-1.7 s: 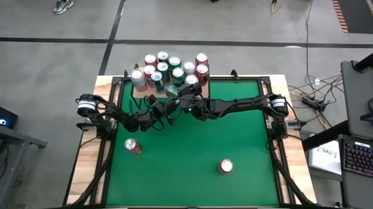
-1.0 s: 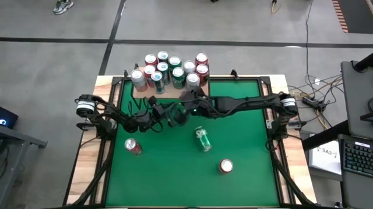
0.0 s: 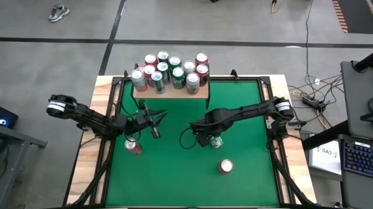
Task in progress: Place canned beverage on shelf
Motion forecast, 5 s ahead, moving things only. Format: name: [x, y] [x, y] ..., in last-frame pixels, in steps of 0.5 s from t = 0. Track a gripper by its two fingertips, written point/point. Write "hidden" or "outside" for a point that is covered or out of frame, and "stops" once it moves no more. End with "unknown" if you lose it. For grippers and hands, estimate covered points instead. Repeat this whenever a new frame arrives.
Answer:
green soda can: [213, 137] [211, 134] [202, 128] [173, 111] [173, 102] [173, 93] [173, 88] [172, 89] stops
robot's left gripper: [166, 110]/[167, 112] [165, 110]/[166, 112] [158, 106]/[159, 108] [157, 107]/[158, 109] [166, 110]/[166, 112] [170, 106]/[171, 107] [174, 102]/[175, 103] [175, 99]/[176, 100] [174, 98]/[175, 99] [176, 104]/[177, 105] [167, 100]/[169, 102]
robot's right gripper: [209, 138]/[218, 131] [211, 142]/[219, 133] [199, 131]/[205, 124] [173, 116]/[177, 104] [167, 100]/[175, 92] [168, 95]/[176, 88] [169, 93]/[178, 87] [167, 94]/[179, 86] [171, 94]/[184, 84] [180, 76]/[184, 72] [172, 72]/[172, 72]

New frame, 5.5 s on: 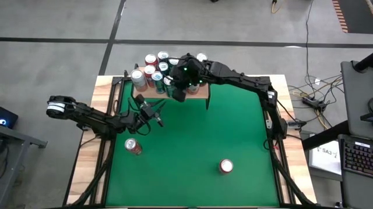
robot's left gripper: [165, 99]/[166, 100] [158, 95]/[159, 96] [162, 95]/[163, 97] [172, 97]/[173, 98] [175, 94]/[176, 96] [177, 96]/[178, 97] [171, 96]/[172, 98] stops
robot's right gripper: [171, 83]/[171, 83] [174, 84]/[174, 84] [173, 81]/[173, 81] [174, 81]/[174, 81] [171, 79]/[171, 79] [169, 83]/[169, 83] [172, 82]/[172, 82] [174, 74]/[174, 74] [182, 65]/[182, 65] [181, 70]/[181, 70] [177, 70]/[177, 70]

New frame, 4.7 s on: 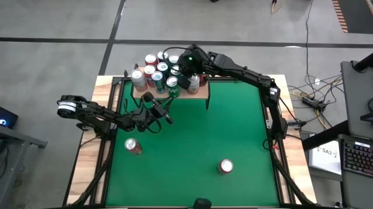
robot's left gripper: [172, 96]/[173, 97] [172, 96]/[173, 97] [172, 96]/[173, 97] [172, 96]/[173, 97] [172, 96]/[173, 97] [172, 96]/[173, 97] [168, 98]/[170, 100] [157, 97]/[158, 99] [150, 94]/[152, 95] [145, 90]/[146, 92] [140, 88]/[142, 90]
robot's right gripper: [179, 70]/[179, 70] [177, 70]/[177, 70] [189, 62]/[189, 62] [186, 66]/[186, 66] [187, 66]/[187, 66] [185, 66]/[185, 66] [193, 73]/[193, 73] [189, 81]/[189, 81] [185, 79]/[185, 78] [167, 74]/[167, 74] [158, 75]/[158, 75]

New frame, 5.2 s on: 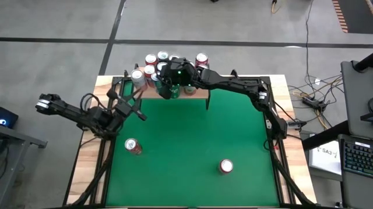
robot's left gripper: [141, 89]/[142, 90] [142, 90]/[143, 91] [149, 96]/[150, 97] [154, 91]/[155, 92] [157, 91]/[158, 92] [156, 90]/[158, 91] [154, 91]/[156, 92] [152, 103]/[153, 104] stops
robot's right gripper: [157, 77]/[157, 77] [160, 77]/[160, 77] [160, 76]/[160, 76] [159, 76]/[159, 76] [160, 81]/[160, 81] [160, 80]/[160, 80] [165, 78]/[165, 78] [193, 76]/[193, 76] [192, 78]/[192, 78] [189, 80]/[189, 80] [186, 79]/[186, 79]

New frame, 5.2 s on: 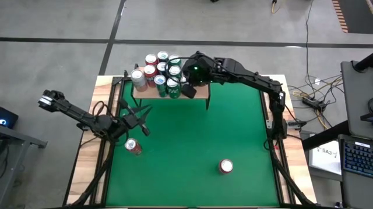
robot's right gripper: [185, 77]/[185, 77] [171, 93]/[171, 93] [171, 92]/[171, 92] [172, 89]/[172, 89] [176, 86]/[176, 86] [188, 63]/[188, 63] [186, 66]/[186, 66] [185, 67]/[185, 67] [189, 64]/[189, 64] [205, 81]/[205, 81] [203, 80]/[203, 80]

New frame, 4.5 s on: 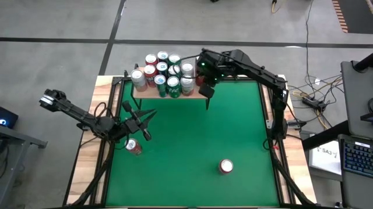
red soda can: [226, 167] [226, 167] [226, 167] [226, 167] [226, 167] [226, 167] [226, 167] [226, 167] [222, 164] [219, 162] [211, 159]
robot's left gripper: [155, 109]/[156, 111] [155, 109]/[156, 111] [155, 109]/[156, 111] [155, 110]/[156, 112] [157, 118]/[157, 120] [151, 142]/[151, 144] [158, 140]/[158, 142] [164, 144]/[164, 146] [163, 143]/[164, 145] [164, 143]/[164, 145] [166, 150]/[166, 152]
robot's right gripper: [205, 81]/[205, 81] [203, 80]/[203, 80] [202, 76]/[202, 76] [200, 81]/[200, 81] [199, 111]/[199, 111] [218, 143]/[218, 143] [238, 166]/[238, 166] [238, 174]/[240, 172] [229, 179]/[233, 164] [221, 171]/[225, 158] [208, 165]/[209, 152]

